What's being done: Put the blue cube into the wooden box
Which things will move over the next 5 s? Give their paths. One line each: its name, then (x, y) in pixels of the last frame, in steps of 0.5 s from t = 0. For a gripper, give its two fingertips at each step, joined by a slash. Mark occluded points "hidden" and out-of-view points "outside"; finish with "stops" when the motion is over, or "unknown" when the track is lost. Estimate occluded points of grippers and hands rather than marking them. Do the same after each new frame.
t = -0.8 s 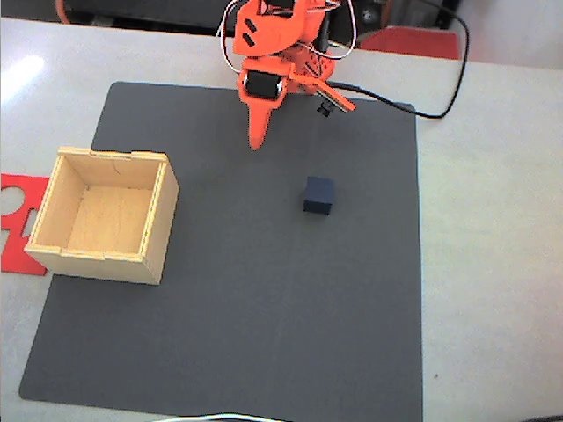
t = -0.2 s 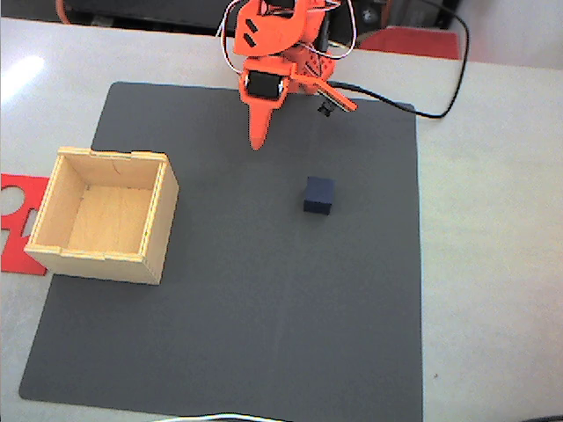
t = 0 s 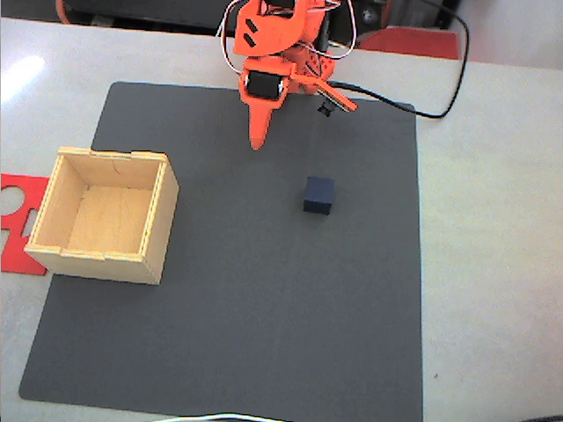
blue cube: (318, 195) (318, 195) (318, 195) (318, 195) (318, 195) (318, 195) (318, 195) (318, 195) (318, 195) (308, 191) (255, 173)
gripper: (256, 149)/(256, 149) (257, 149)/(257, 149) (273, 152)/(273, 152) (273, 152)/(273, 152) (276, 154)/(277, 156) (283, 173)/(295, 188) (317, 160)/(342, 195) (298, 151)/(323, 191) (304, 168)/(332, 207) (304, 177)/(331, 216) (304, 185)/(314, 199)

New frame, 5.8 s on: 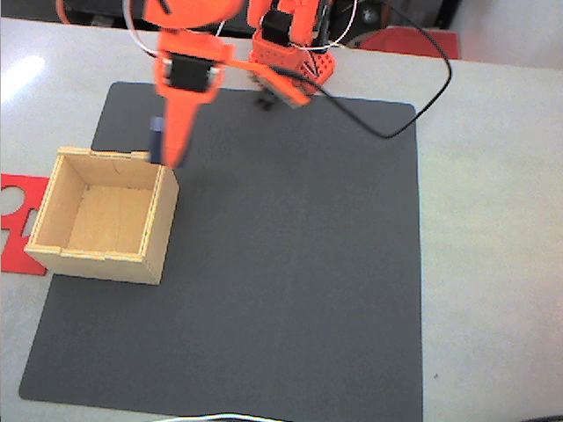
blue cube: (170, 142) (111, 151) (69, 145) (69, 168) (79, 198) (89, 229) (91, 235) stops
gripper: (167, 152)/(167, 163) (109, 162)/(102, 172) (66, 150)/(51, 157) (80, 172)/(65, 181) (88, 181)/(72, 192) (88, 181)/(69, 195) (68, 154)/(68, 154) (205, 65)/(205, 65) (265, 79)/(265, 79) (273, 145)/(273, 145) (272, 157)/(272, 157)

